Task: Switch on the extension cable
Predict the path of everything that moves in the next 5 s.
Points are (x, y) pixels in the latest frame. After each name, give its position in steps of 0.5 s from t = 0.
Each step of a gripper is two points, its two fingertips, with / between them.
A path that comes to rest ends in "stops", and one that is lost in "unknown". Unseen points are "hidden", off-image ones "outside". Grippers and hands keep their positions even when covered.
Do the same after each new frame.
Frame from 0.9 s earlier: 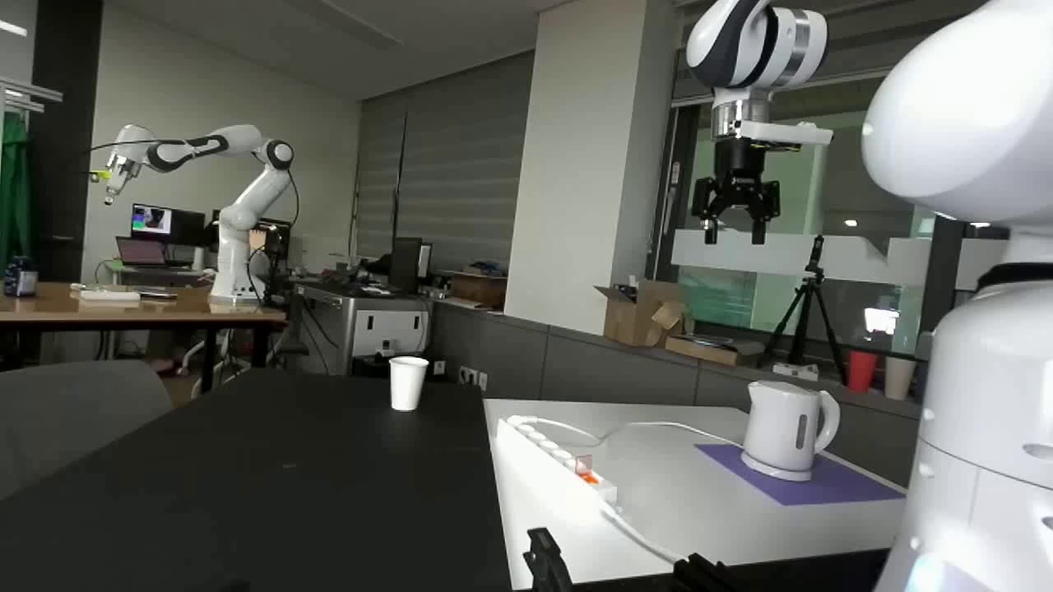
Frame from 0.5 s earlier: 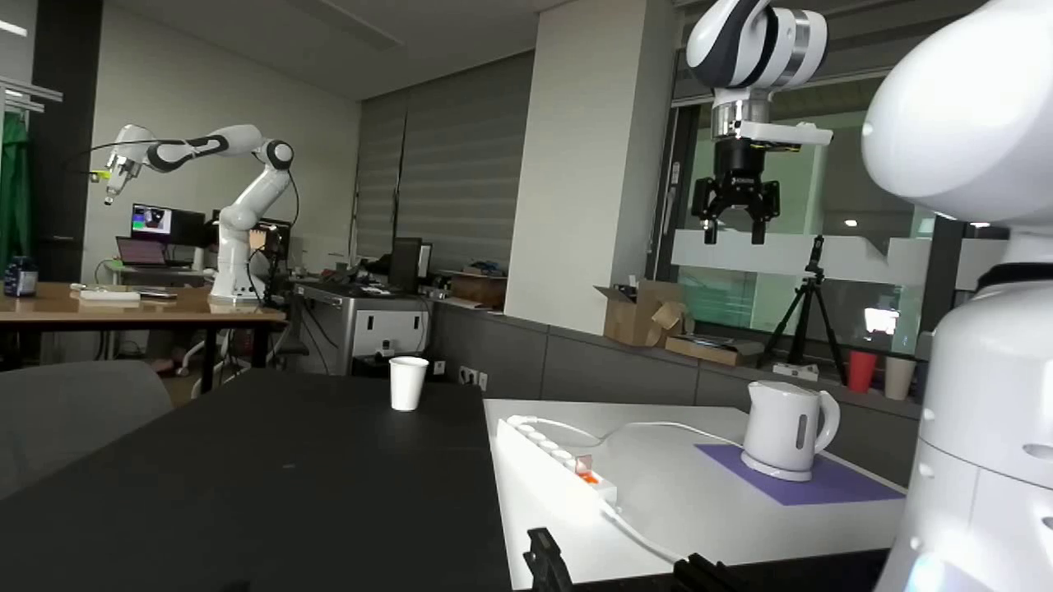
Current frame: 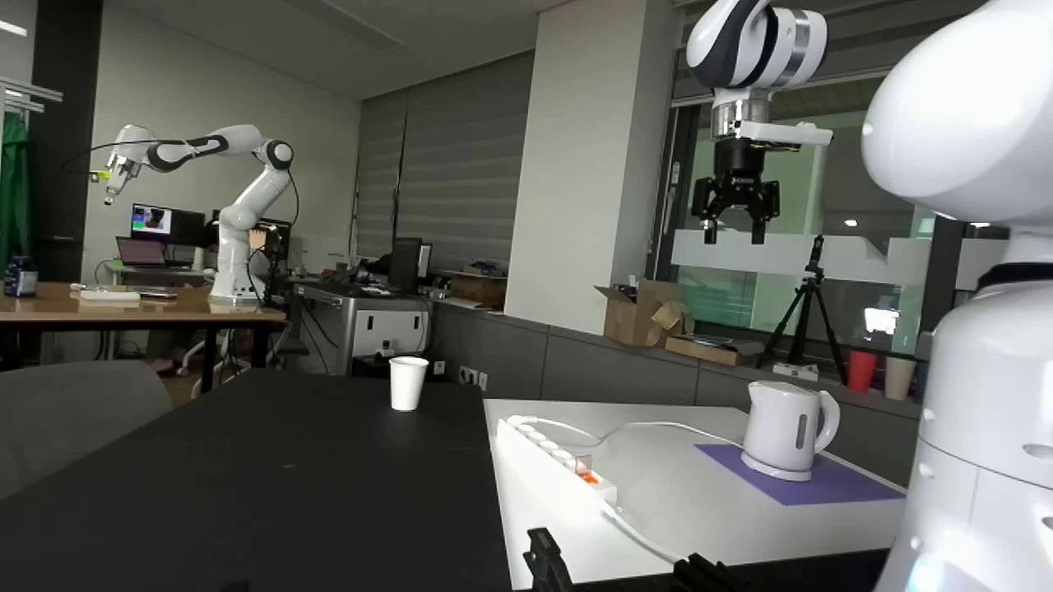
gripper: (755, 243)/(713, 243) (749, 256)/(708, 256) (689, 323)/(657, 332) (672, 368)/(647, 392) (671, 369)/(647, 393) (671, 369)/(647, 393) (663, 388)/(642, 406) (624, 423)/(616, 427) (599, 450)/(599, 450) (592, 470)/(591, 470) (589, 475)/(589, 475)

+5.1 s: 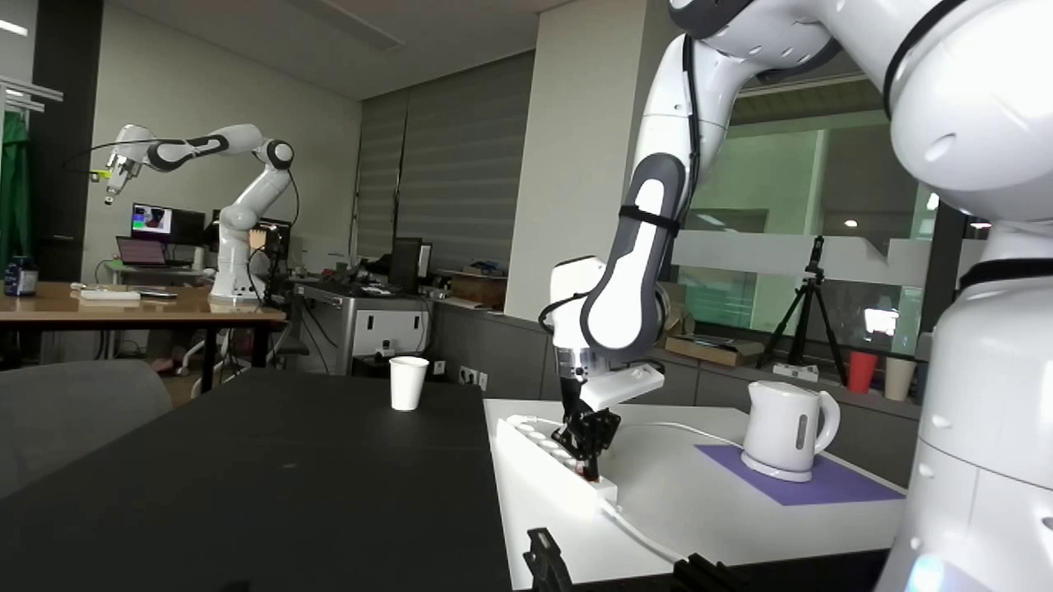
gripper: (589, 475)/(588, 475) (589, 473)/(589, 473) (593, 474)/(593, 474) (595, 472)/(595, 472) (598, 424)/(597, 424) (612, 401)/(606, 401) (643, 399)/(622, 403) (656, 400)/(628, 406) (663, 394)/(636, 400) (666, 386)/(639, 391) (665, 377)/(640, 383)

